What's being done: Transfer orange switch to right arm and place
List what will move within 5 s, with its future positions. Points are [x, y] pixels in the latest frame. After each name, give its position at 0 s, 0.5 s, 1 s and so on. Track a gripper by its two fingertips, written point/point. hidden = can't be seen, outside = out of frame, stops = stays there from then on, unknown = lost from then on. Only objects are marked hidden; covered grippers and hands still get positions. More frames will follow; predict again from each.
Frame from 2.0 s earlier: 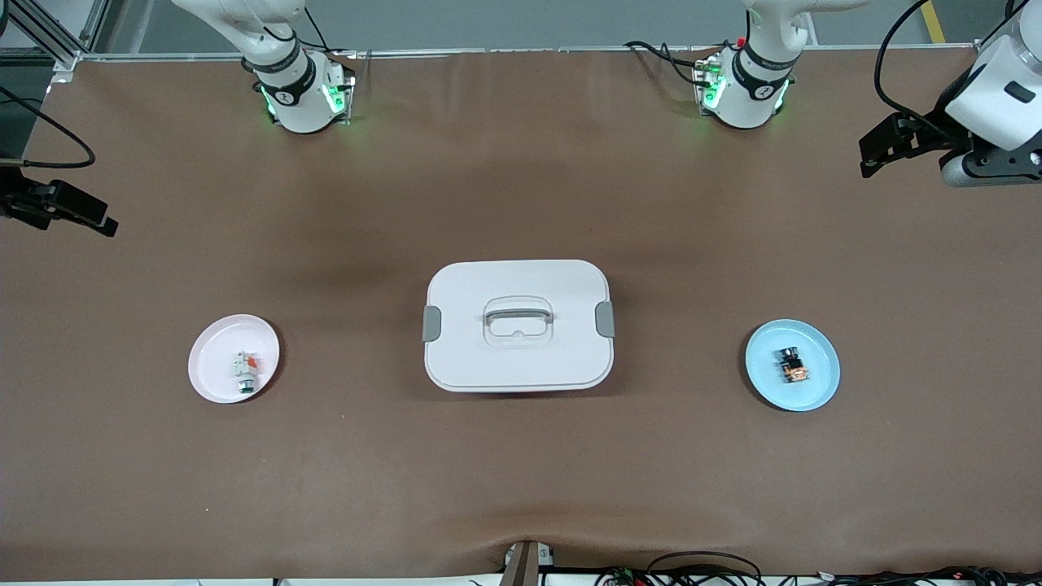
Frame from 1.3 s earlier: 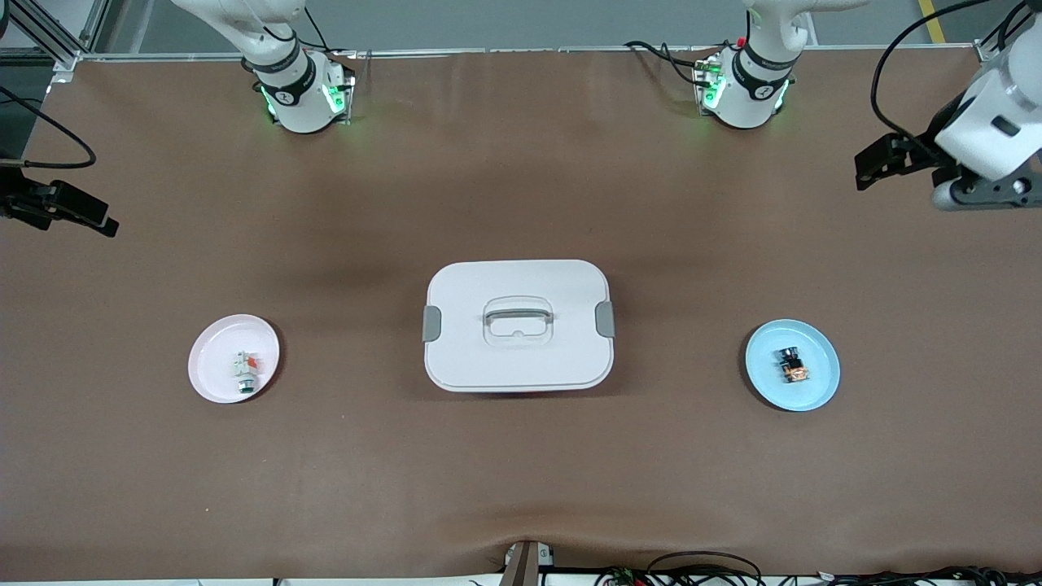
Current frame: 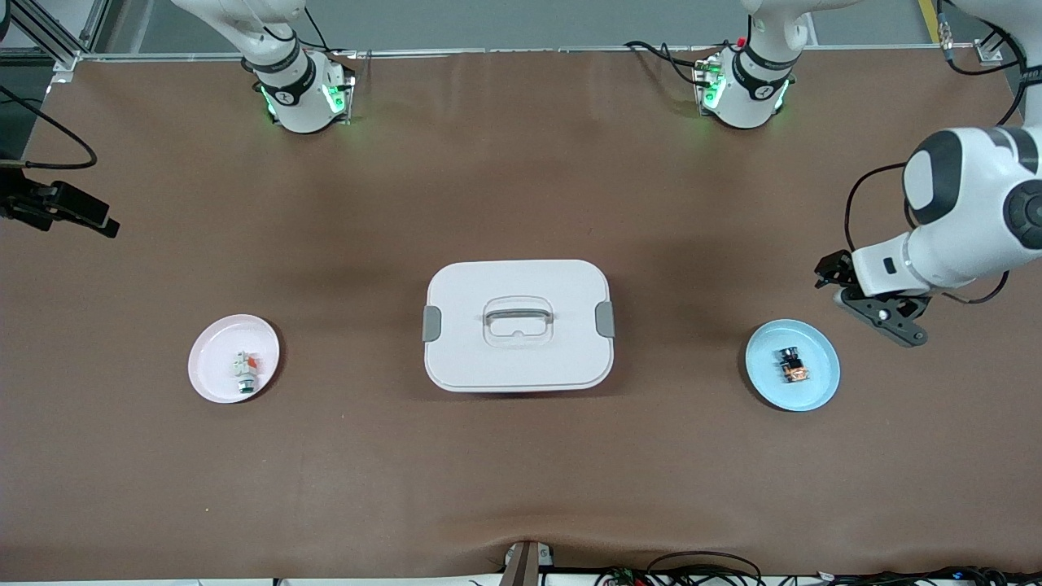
orange and black switch: [793, 365] [793, 365] [793, 365] [793, 365] [793, 365] [793, 365] [793, 365] [798, 367] [803, 368] [735, 347] [646, 314]
robot's left gripper: [820, 285]/[867, 314] [816, 314]/[851, 350] [792, 333]/[822, 372] [789, 341]/[815, 380] [786, 345]/[809, 384] [784, 344]/[805, 383] [782, 348]/[799, 379] [793, 357]/[810, 387] [787, 350]/[810, 382] [729, 345]/[762, 370] [625, 311]/[662, 330]

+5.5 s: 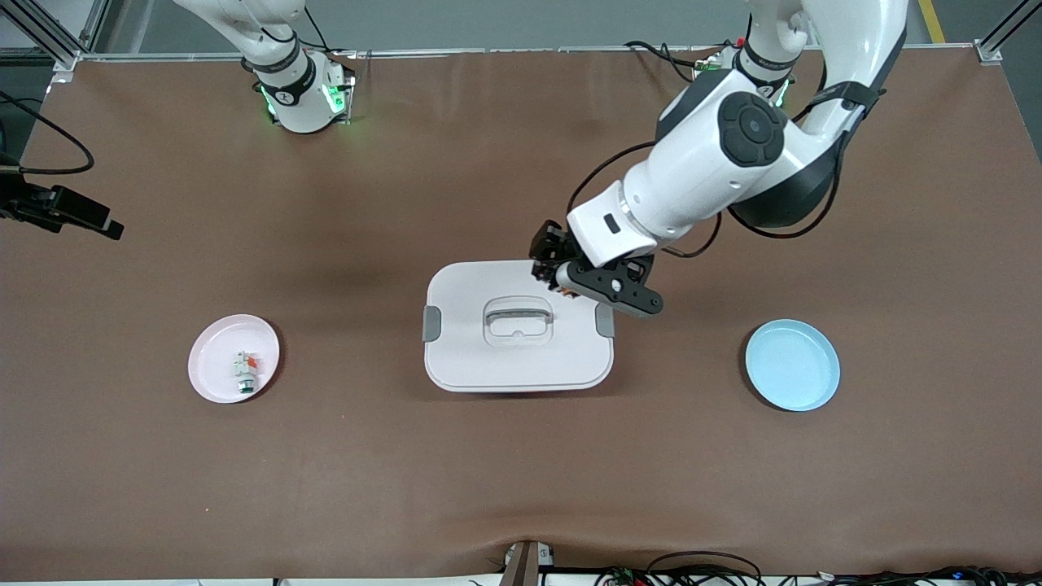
orange and black switch: [557, 280] [521, 286] [469, 262] [440, 251] [429, 244] [418, 238] [423, 247] [424, 237] stops
robot's left gripper: [537, 271]/[577, 288] [493, 285]/[533, 291] [437, 268]/[474, 262] [424, 269]/[448, 244] [402, 262]/[418, 229] [401, 265]/[415, 228] [409, 280]/[417, 239] [406, 263]/[418, 223] stops
robot's right gripper: [63, 227]/[119, 233] [70, 227]/[124, 233] [80, 227]/[131, 233] [102, 227]/[146, 233] [180, 238]/[211, 250] [270, 222]/[299, 234] [344, 188]/[375, 194] [376, 223]/[419, 227] [376, 252]/[424, 254] [373, 245]/[421, 249] [382, 240]/[431, 242]

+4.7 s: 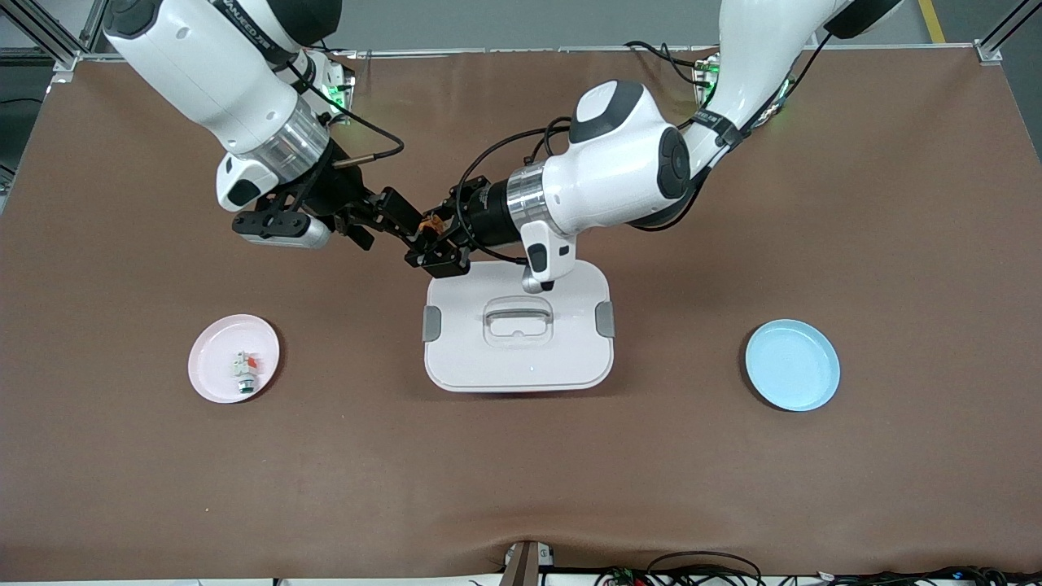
orange and black switch: [427, 233] [422, 238] [419, 238] [418, 238] [417, 238] [417, 238] [417, 240] [415, 245] [382, 254] [296, 268] [238, 278]
robot's left gripper: [408, 259]/[423, 221] [407, 259]/[422, 221] [405, 258]/[420, 220] [405, 258]/[420, 220] [405, 258]/[420, 220] [405, 257]/[419, 220] [404, 256]/[419, 219] [410, 268]/[430, 220] [459, 304]/[480, 258] [573, 339]/[604, 298] [717, 344]/[755, 304]
robot's right gripper: [373, 245]/[421, 248] [391, 230]/[441, 232] [387, 224]/[437, 224] [382, 231]/[433, 229] [388, 240]/[438, 239] [411, 239]/[439, 238] [419, 238]/[438, 237] [420, 237]/[438, 237] [399, 242]/[417, 241] [288, 260]/[307, 259] [232, 270]/[251, 268]

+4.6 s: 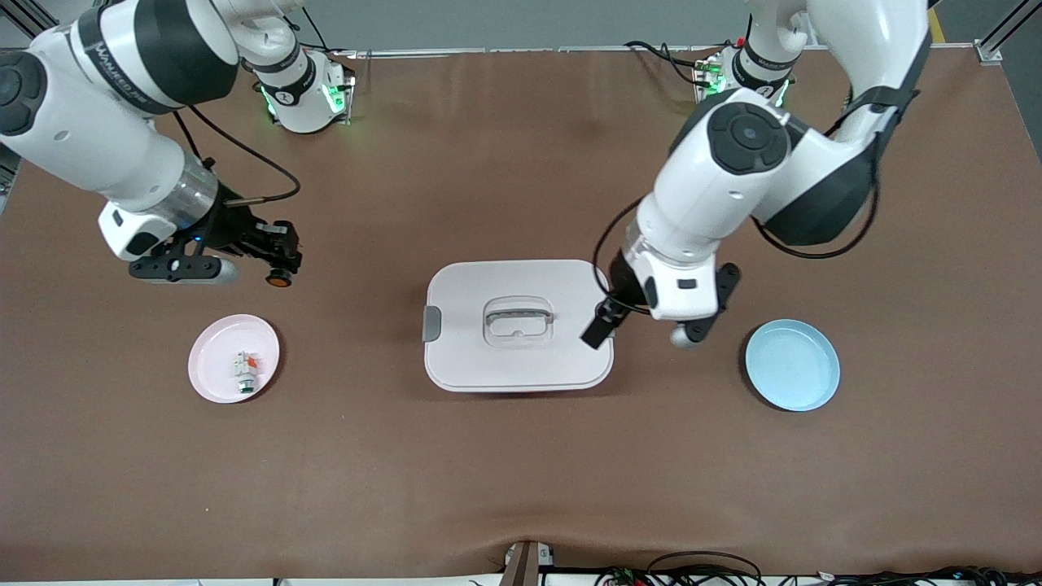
orange and black switch: [282, 270] [230, 279] [195, 297] [187, 313] [190, 327] [192, 342] [195, 351] [201, 354] [207, 358] stops
robot's left gripper: [590, 341]/[621, 299] [735, 344]/[776, 305] [815, 321]/[868, 288] [871, 297]/[936, 274] [898, 260]/[968, 250] [889, 223]/[961, 216] stops
robot's right gripper: [279, 261]/[298, 261] [224, 271]/[243, 269] [188, 289]/[206, 287] [175, 308]/[193, 302] [184, 326]/[197, 310] [177, 354]/[185, 337] [186, 362]/[192, 346] [198, 370]/[204, 354] [199, 369]/[204, 353] [207, 371]/[212, 356] [203, 374]/[212, 350]

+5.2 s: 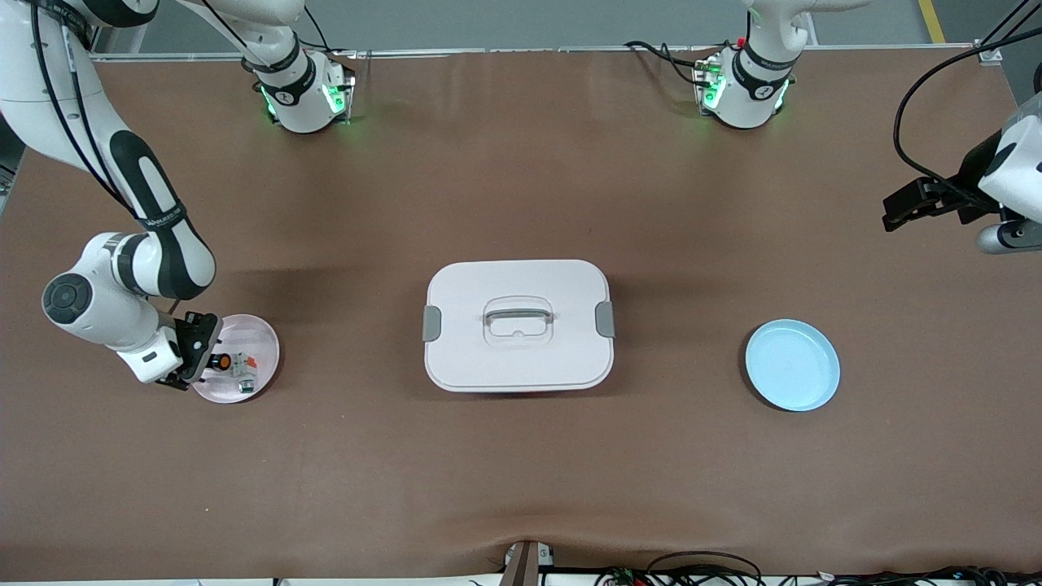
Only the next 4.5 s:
robot's left gripper: [888, 226]/[957, 218] [888, 225]/[957, 218] [887, 224]/[957, 217] [885, 216]/[954, 210] [888, 211]/[957, 206] [892, 204]/[963, 198] [896, 202]/[966, 196] [901, 188]/[974, 184] stops
robot's right gripper: [198, 379]/[213, 344] [184, 379]/[201, 337] [116, 369]/[148, 328] [63, 344]/[116, 323] [55, 320]/[112, 329] [32, 290]/[93, 301] [26, 252]/[86, 262] [27, 227]/[90, 235] [31, 223]/[95, 228] [27, 224]/[92, 226]

